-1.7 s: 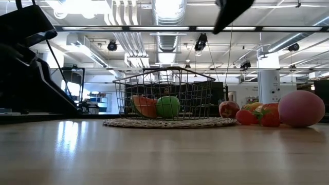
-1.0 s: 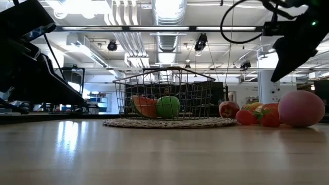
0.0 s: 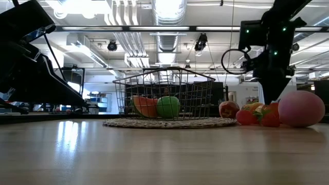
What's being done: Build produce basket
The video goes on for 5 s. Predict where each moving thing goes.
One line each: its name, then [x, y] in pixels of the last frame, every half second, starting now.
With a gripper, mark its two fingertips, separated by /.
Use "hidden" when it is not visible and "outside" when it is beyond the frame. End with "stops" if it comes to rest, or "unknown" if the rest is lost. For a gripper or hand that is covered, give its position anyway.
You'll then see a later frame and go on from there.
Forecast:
red-orange mango: [272, 113] [264, 98] [255, 83] [240, 78] [216, 88] [191, 98] [179, 104] [175, 108] stops
black wire basket: [164, 95] [164, 95] [164, 95] [164, 95] [163, 95] [162, 95] [159, 95] stops
green apple: [168, 107] [168, 107] [168, 107] [168, 107] [167, 107] [166, 106] [164, 106] stops
robot's left gripper: [80, 98]/[82, 102] [80, 99]/[82, 103] [80, 99]/[82, 103] [81, 99]/[83, 103] [81, 99]/[84, 103] [82, 99]/[84, 102] [81, 99]/[84, 103] [81, 99]/[84, 103] [81, 99]/[84, 103] [82, 99]/[85, 102] [86, 92]/[90, 96]
robot's right gripper: [268, 104]/[274, 101] [274, 118]/[277, 114] [268, 106]/[272, 105] [211, 57]/[217, 61] [172, 77]/[168, 79] [180, 104]/[172, 106] [185, 107]/[176, 109] [179, 94]/[172, 96] [180, 59]/[177, 62] [218, 46]/[213, 52] [263, 71]/[271, 73]

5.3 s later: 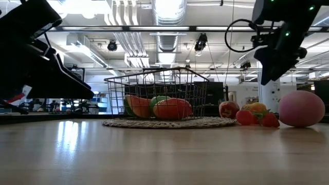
red-yellow apple: [254, 112] [254, 112] [254, 112] [254, 112] [256, 112] [257, 112] [257, 112] [256, 112] [250, 99] [208, 56] [188, 78]
robot's left gripper: [90, 90]/[93, 95] [96, 90]/[99, 96] [100, 90]/[104, 97] [100, 93]/[103, 100] [101, 93]/[105, 99] stops
robot's right gripper: [263, 84]/[272, 80] [251, 93]/[261, 90] [246, 105]/[259, 101] [245, 121]/[257, 117] [249, 111]/[259, 108] [249, 109]/[256, 107] [249, 111]/[260, 110] [250, 113]/[259, 113] [245, 99]/[253, 100] [203, 56]/[210, 61] [176, 77]/[182, 80]

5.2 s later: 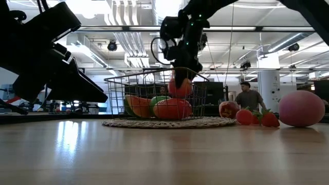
red-yellow apple: [180, 87] [184, 101] [185, 105] [186, 108] stops
pink peach: [302, 108] [302, 108] [302, 108] [302, 108] [302, 108] [302, 108] [302, 108] [300, 108] [292, 108] [279, 108] [262, 109]
red strawberry: [269, 119] [269, 119] [269, 119] [269, 119] [269, 119] [269, 119] [269, 119] [267, 119] [263, 119] hidden hidden
robot's right gripper: [178, 88]/[184, 90] [183, 103]/[188, 104] [183, 103]/[189, 104] [181, 74]/[188, 76] [196, 35]/[199, 39] [250, 55]/[251, 58] [290, 74]/[298, 74] [308, 83]/[320, 85] [292, 73]/[298, 90] [284, 59]/[281, 82] [286, 56]/[268, 67]

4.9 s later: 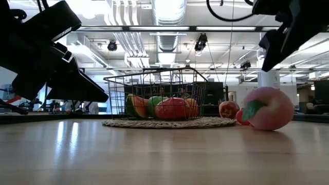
pink peach: [269, 108] [248, 109] [239, 109] [237, 109] [235, 102] [212, 71] [189, 40] [168, 26] [152, 77] [149, 97] [149, 102]
robot's left gripper: [103, 93]/[107, 98] [107, 93]/[112, 97] [111, 94]/[117, 99] [123, 89]/[128, 93] [123, 89]/[128, 93] [123, 89]/[128, 93] [130, 80]/[132, 88] [133, 19]/[136, 30] outside outside [67, 1]/outside
robot's right gripper: [288, 44]/[268, 64] [271, 87]/[257, 91] [245, 102]/[227, 99] [253, 117]/[236, 114] [254, 124]/[238, 121] [250, 118]/[235, 117] [223, 30]/[206, 51] [161, 3]/[158, 25] [144, 72]/[151, 82] [144, 92]/[152, 102] [145, 88]/[152, 99]

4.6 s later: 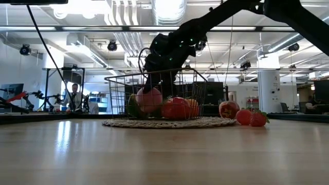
robot's left gripper: outside [67, 1]/outside [67, 2]/outside [68, 10]/[67, 8] [84, 23]/[87, 23] [94, 35]/[98, 38] [93, 40]/[96, 43] stops
robot's right gripper: [145, 92]/[152, 103] [145, 87]/[152, 98] [152, 49]/[157, 59] [204, 24]/[208, 33] [286, 49]/[286, 65] outside outside outside outside outside outside

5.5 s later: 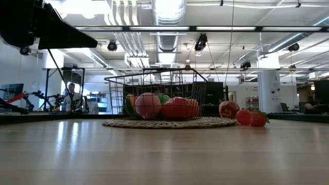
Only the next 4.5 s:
red-orange mango: [176, 108] [176, 108] [176, 108] [177, 108] [178, 108] [178, 108] [186, 108] [193, 107] stops
pink peach: [148, 106] [148, 106] [148, 106] [148, 106] [146, 107] [145, 107] [151, 107] [157, 106] stops
round green lime: hidden [193, 29] [175, 71] [176, 89] [174, 91] [173, 91] [180, 91] [186, 91] stops
black wire basket: [156, 95] [156, 95] [156, 95] [156, 95] [155, 95] [155, 95] [163, 95] [170, 95] stops
watermelon slice: [135, 106] [135, 106] [135, 106] [135, 106] [133, 106] [133, 106] [138, 105] [143, 105] stops
green apple: [161, 105] [161, 105] [161, 105] [160, 105] [159, 105] [158, 105] [165, 105] [171, 105] stops
robot's left gripper: [93, 41]/[96, 44] [95, 41]/[97, 42] [96, 39]/[99, 38] [97, 37]/[101, 35] [98, 37]/[102, 35] [98, 37]/[102, 35] [98, 38]/[101, 36] [98, 39]/[101, 36] [99, 39]/[101, 36] [103, 42]/[106, 39]
robot's right gripper: outside [196, 13]/[196, 13] [180, 67]/[180, 67] [186, 81]/[186, 81] [181, 83]/[181, 83] [164, 76]/[164, 76] [167, 82]/[167, 82] [168, 80]/[168, 80] [185, 68]/[185, 68] [177, 70]/[179, 72]

